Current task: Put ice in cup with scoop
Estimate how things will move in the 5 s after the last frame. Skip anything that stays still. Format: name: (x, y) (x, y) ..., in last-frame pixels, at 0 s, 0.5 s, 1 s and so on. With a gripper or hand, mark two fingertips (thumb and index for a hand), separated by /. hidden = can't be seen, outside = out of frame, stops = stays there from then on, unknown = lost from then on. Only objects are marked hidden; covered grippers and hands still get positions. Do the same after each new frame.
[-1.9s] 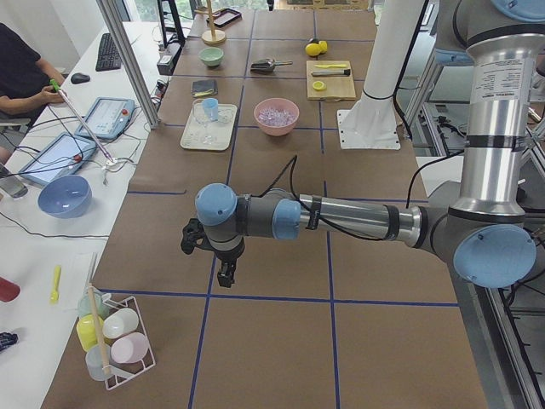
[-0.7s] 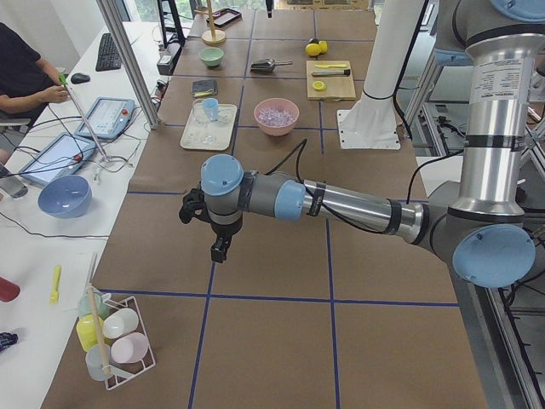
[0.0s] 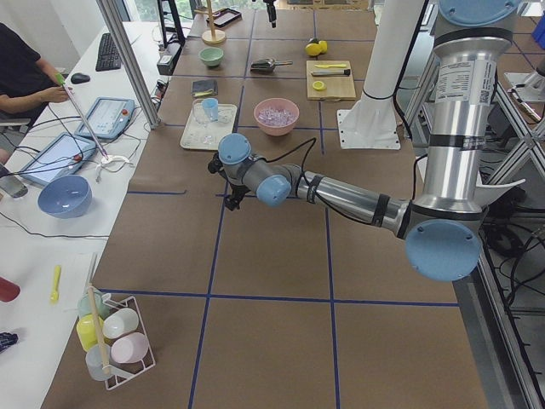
robot's left gripper: (238, 207)/(255, 188) (254, 164)/(270, 148) (267, 139)/(284, 130) (268, 137)/(286, 131) (273, 143)/(292, 144) (270, 145)/(290, 144) (266, 144)/(286, 142) (264, 143)/(283, 141) stops
robot's right gripper: (277, 28)/(274, 23) (278, 29)/(275, 24) (278, 28)/(275, 23) (278, 28)/(275, 23) (281, 29)/(277, 24) (289, 34)/(287, 29) (293, 43)/(292, 37) (291, 60)/(292, 51) (291, 68)/(294, 58) (292, 66)/(294, 57) (289, 70)/(291, 63)

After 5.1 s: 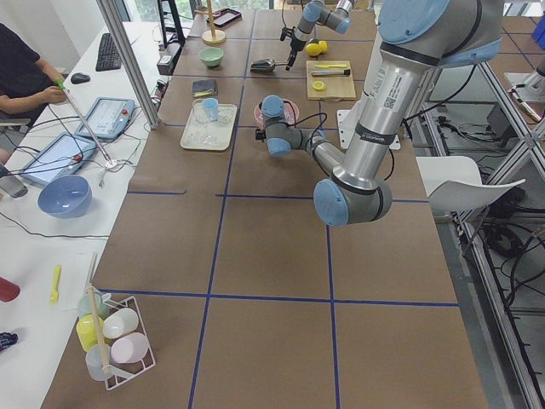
metal scoop: (267, 66) (266, 60) (265, 56) (269, 59) (272, 67) (274, 75) (275, 81) (277, 84) (280, 86) stops
hand on the left: (60, 87)/(66, 92) (58, 87)/(64, 92) (56, 87)/(63, 92) (56, 87)/(63, 92) (56, 86)/(63, 92) (55, 85)/(62, 91) (53, 82)/(62, 92) (48, 82)/(59, 91) (44, 82)/(55, 91) stops
hand on the right: (59, 79)/(63, 84) (64, 75)/(69, 76) (69, 71)/(75, 68) stops
robot's right gripper: (289, 70)/(291, 63) (289, 67)/(290, 65) (288, 56)/(288, 54) (294, 53)/(293, 52) (297, 57)/(294, 55) (296, 57)/(292, 55) (291, 57)/(287, 56) (291, 58)/(287, 57) (289, 61)/(285, 60) stops

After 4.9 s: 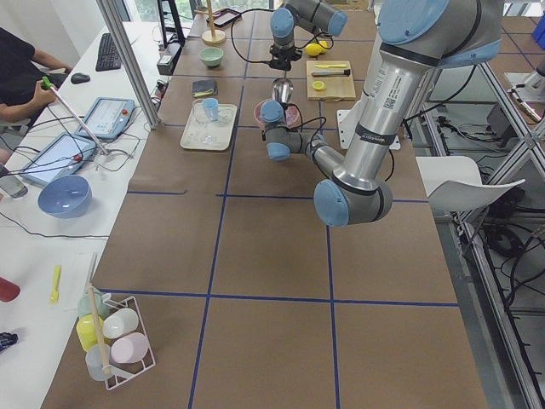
metal scoop: (283, 89) (284, 91) (284, 94) (285, 96) (284, 99) (282, 102) (280, 103) (280, 102) (280, 101) (280, 99) (281, 94)
robot's right gripper: (292, 62)/(287, 61) (294, 65)/(289, 64) (294, 68)/(290, 67) (298, 73)/(293, 72) (298, 80)/(294, 79) (297, 85)/(293, 84) (297, 89)/(293, 88) (298, 91)/(294, 90) (299, 91)/(296, 90) (300, 89)/(297, 88) (301, 83)/(298, 82)

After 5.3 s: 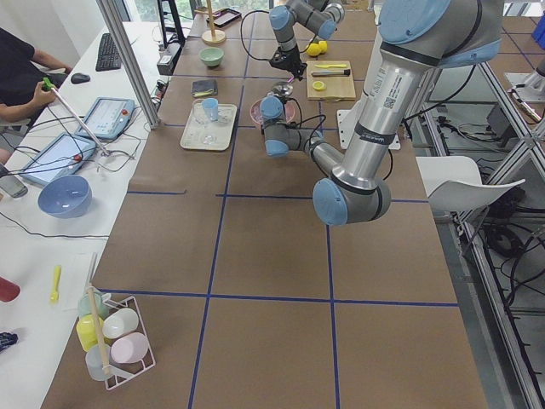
metal scoop: (282, 90) (272, 83) (255, 79) (239, 79) (223, 84) (220, 86) (219, 86) (221, 86) (224, 86) (228, 85) (231, 83)
robot's right gripper: (303, 80)/(299, 79) (299, 77)/(296, 76) (282, 75)/(280, 73) (263, 78)/(262, 76) (253, 83)/(252, 81) (250, 86)/(250, 84) (250, 85)/(250, 83) (252, 83)/(252, 81) (256, 80)/(256, 78) (260, 79)/(260, 77) (263, 76)/(262, 73)

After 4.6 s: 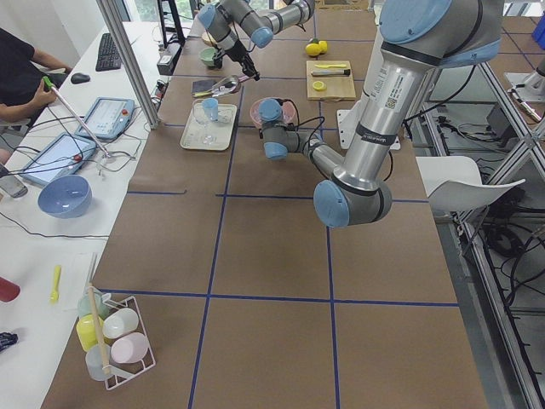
metal scoop: (228, 85) (232, 82) (231, 81) (229, 82) (228, 83) (227, 84) (228, 84) (229, 83) (238, 70) (247, 57) (256, 44)
hand on the left: (43, 80)/(55, 90) (49, 85)/(60, 90) (53, 87)/(62, 93) stops
robot's right gripper: (260, 79)/(260, 77) (263, 75)/(263, 73) (262, 74)/(262, 71) (257, 74)/(257, 71) (256, 75)/(256, 72) (257, 75)/(257, 73) (257, 75)/(257, 72) (259, 74)/(258, 71) (273, 62)/(273, 59) (279, 49)/(280, 46) (283, 48)/(283, 46)

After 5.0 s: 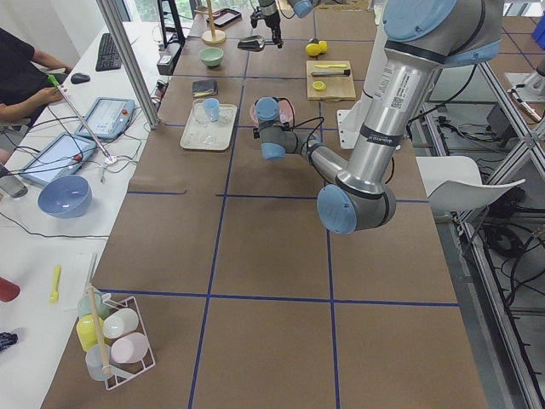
metal scoop: (255, 43) (259, 51) (263, 58) (267, 65) stops
robot's left gripper: (263, 137)/(283, 133) (251, 144)/(272, 140) (249, 145)/(269, 140) (249, 145)/(269, 140) (249, 145)/(269, 140) (247, 145)/(267, 140) (225, 153)/(246, 148) (195, 196)/(216, 189) (192, 232)/(209, 212) (221, 260)/(232, 233) (216, 277)/(228, 250)
robot's right gripper: (283, 48)/(283, 46) (287, 57)/(287, 55) (292, 65)/(292, 63) (294, 67)/(294, 65) (295, 67)/(295, 65) (294, 69)/(294, 60) (288, 64)/(289, 54) (273, 52)/(275, 42) (263, 41)/(266, 31) (260, 33)/(262, 23) (262, 24)/(265, 15)

